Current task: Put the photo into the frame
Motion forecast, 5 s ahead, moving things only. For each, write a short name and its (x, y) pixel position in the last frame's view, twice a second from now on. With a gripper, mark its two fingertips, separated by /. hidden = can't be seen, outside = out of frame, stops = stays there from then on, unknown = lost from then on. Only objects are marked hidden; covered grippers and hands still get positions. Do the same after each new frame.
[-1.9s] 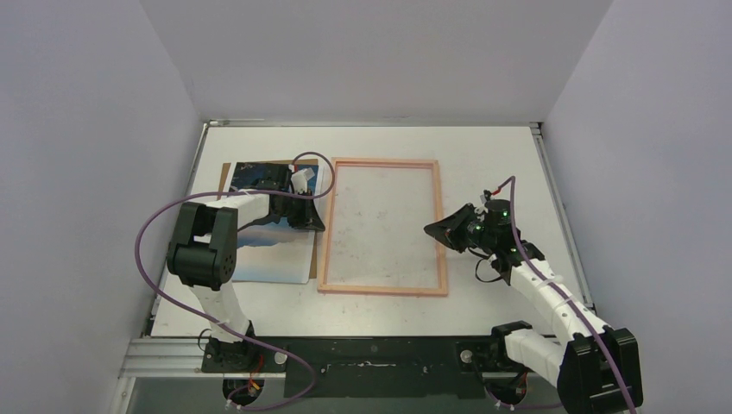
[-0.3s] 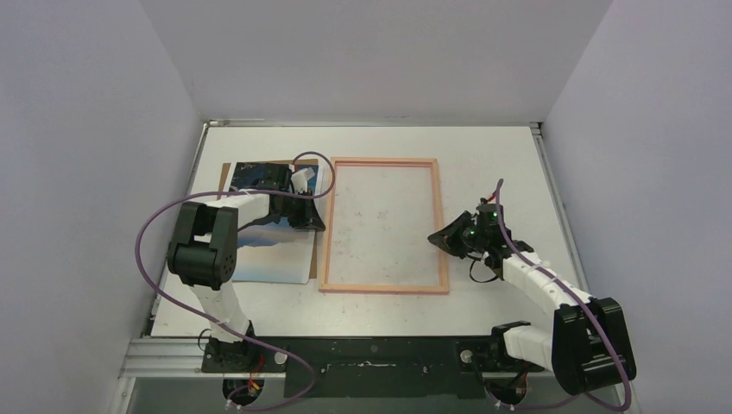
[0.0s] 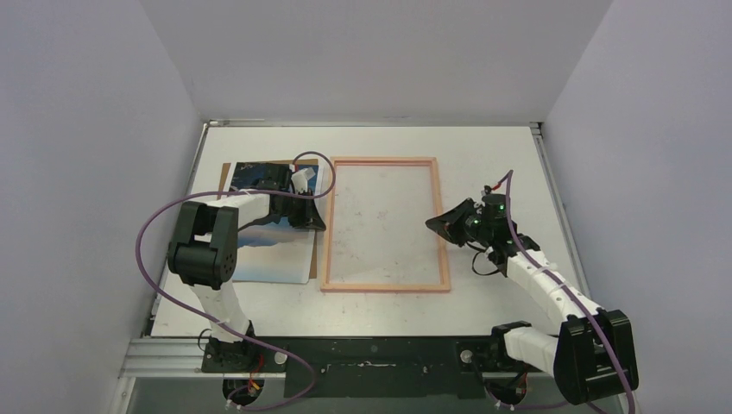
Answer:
robot's right gripper: (427, 222)/(428, 224) (427, 224)/(428, 225) (425, 230)/(427, 231) (418, 234)/(432, 244) (408, 232)/(440, 239) (416, 235)/(448, 238) (414, 225)/(446, 230) (414, 221)/(444, 227) (411, 223)/(441, 229) (407, 223)/(437, 229) (395, 226)/(424, 229)

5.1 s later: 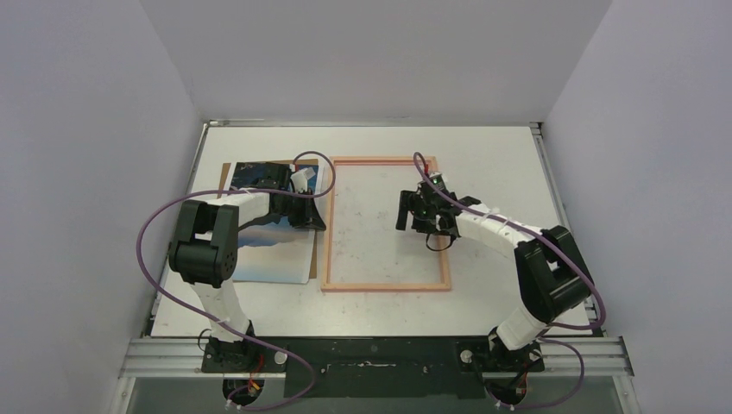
robot's right gripper: (399, 226)/(428, 229) (414, 233)/(444, 240) (412, 240)/(442, 247) (409, 237)/(438, 244) (410, 224)/(439, 230) (403, 221)/(433, 227) (401, 222)/(432, 224) (397, 199)/(427, 199) (398, 197)/(427, 198) (403, 191)/(433, 192) (408, 205)/(438, 207)

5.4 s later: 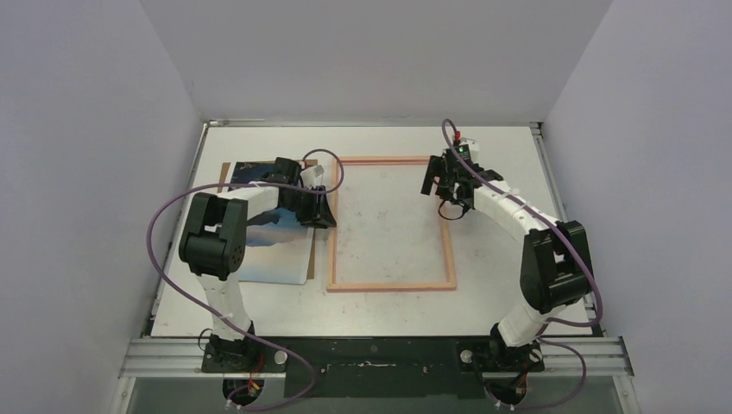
pink wooden picture frame: (390, 223) (390, 223) (390, 223) (386, 210) (379, 195) (378, 194) (374, 194) (371, 194) (368, 194) stops
clear plastic sheet: (390, 223) (390, 223) (390, 223) (386, 210) (379, 195) (378, 194) (374, 194) (371, 194) (368, 194) stops
robot's left gripper: (328, 226)/(336, 224) (331, 225)/(335, 224) (331, 225)/(335, 224) (331, 223)/(335, 222) (333, 222)/(337, 222) (335, 223)/(338, 223) (326, 222)/(333, 220) (332, 224)/(336, 223) (332, 224)/(340, 222) (324, 206)/(335, 203) (325, 163)/(344, 190)
robot's right gripper: (427, 191)/(457, 198) (428, 219)/(458, 226) (420, 225)/(447, 231) (421, 195)/(444, 207) (402, 171)/(413, 184) (392, 176)/(403, 188) (392, 180)/(400, 190) (385, 174)/(392, 188) (382, 179)/(385, 186) (376, 181)/(379, 188) (371, 179)/(375, 184)

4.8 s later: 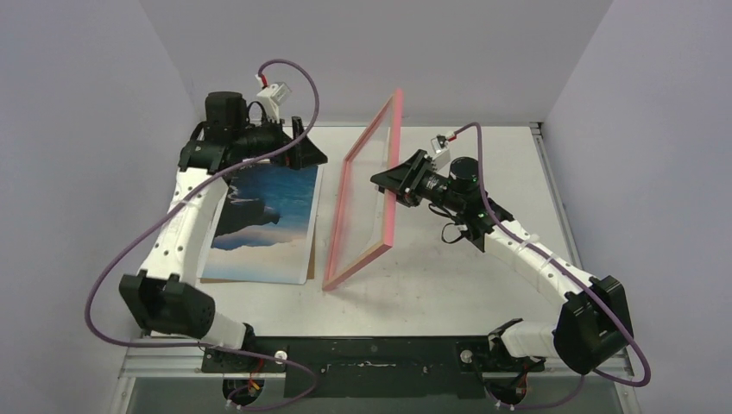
robot's left gripper: (307, 152)/(328, 158) (351, 201)/(367, 237) (358, 207)/(380, 243) (344, 204)/(367, 236) (342, 195)/(368, 224) (350, 198)/(376, 223) (345, 187)/(370, 212) (351, 184)/(376, 210) (355, 189)/(380, 216) (359, 191)/(383, 219) (348, 192)/(374, 216)

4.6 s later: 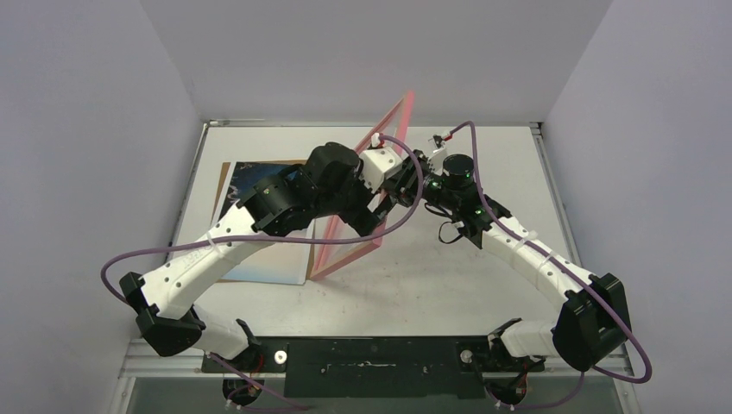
pink wooden picture frame: (364, 189) (364, 189) (363, 189) (363, 190) (363, 190) (363, 190) (363, 191) (365, 193) (376, 194) (378, 206) (380, 218)
clear plastic sheet: (364, 189) (364, 189) (363, 189) (363, 190) (363, 190) (363, 190) (363, 191) (363, 192) (365, 190) (355, 189) (344, 188)
robot's left gripper: (359, 191)/(382, 218) (348, 194)/(374, 218) (351, 196)/(376, 222) (346, 189)/(370, 217) (344, 190)/(364, 213) (352, 204)/(362, 217) (348, 212)/(354, 219) (344, 217)/(345, 218) (333, 203)/(334, 204) (331, 189)/(332, 190) (327, 162)/(328, 163)
robot's right gripper: (370, 180)/(375, 186) (370, 180)/(375, 186) (371, 180)/(375, 186) (371, 181)/(376, 187) (371, 181)/(375, 187) (371, 182)/(376, 189) (371, 182)/(377, 189) (370, 178)/(381, 190) (382, 181)/(394, 195) (402, 209)/(411, 218) (417, 239)/(424, 242)

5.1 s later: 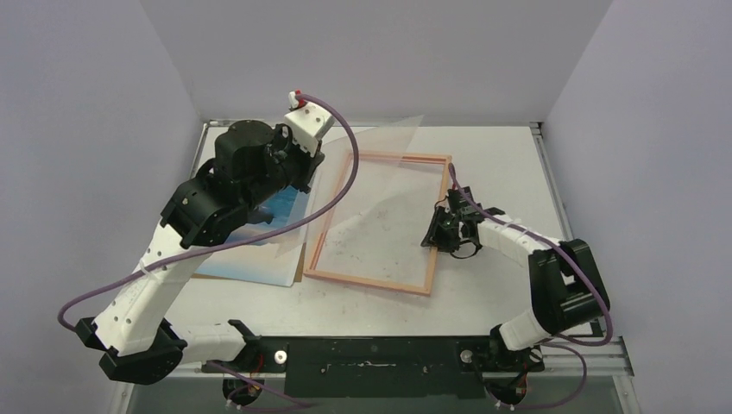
clear plastic sheet: (341, 188) (323, 189) (325, 191) (335, 202) (346, 212) (358, 218) (367, 218) (377, 214) (391, 206) (405, 196) (420, 186)
robot's left gripper: (322, 153)/(323, 154) (307, 142)/(309, 143) (316, 150)/(317, 152) (340, 179)/(341, 181) (358, 207)/(359, 209) (367, 216)/(367, 217) (370, 209)/(391, 243) (312, 183)/(338, 197) (316, 199)/(332, 201) (322, 206)/(334, 207) (329, 211)/(332, 211)
robot's right gripper: (423, 245)/(430, 247) (434, 236)/(447, 237) (424, 216)/(457, 222) (411, 172)/(427, 194) (404, 182)/(416, 207) (400, 188)/(413, 213) (407, 208)/(409, 210) (409, 221)/(411, 222) (425, 203)/(427, 203) (440, 167)/(442, 167) (446, 161)/(448, 162)

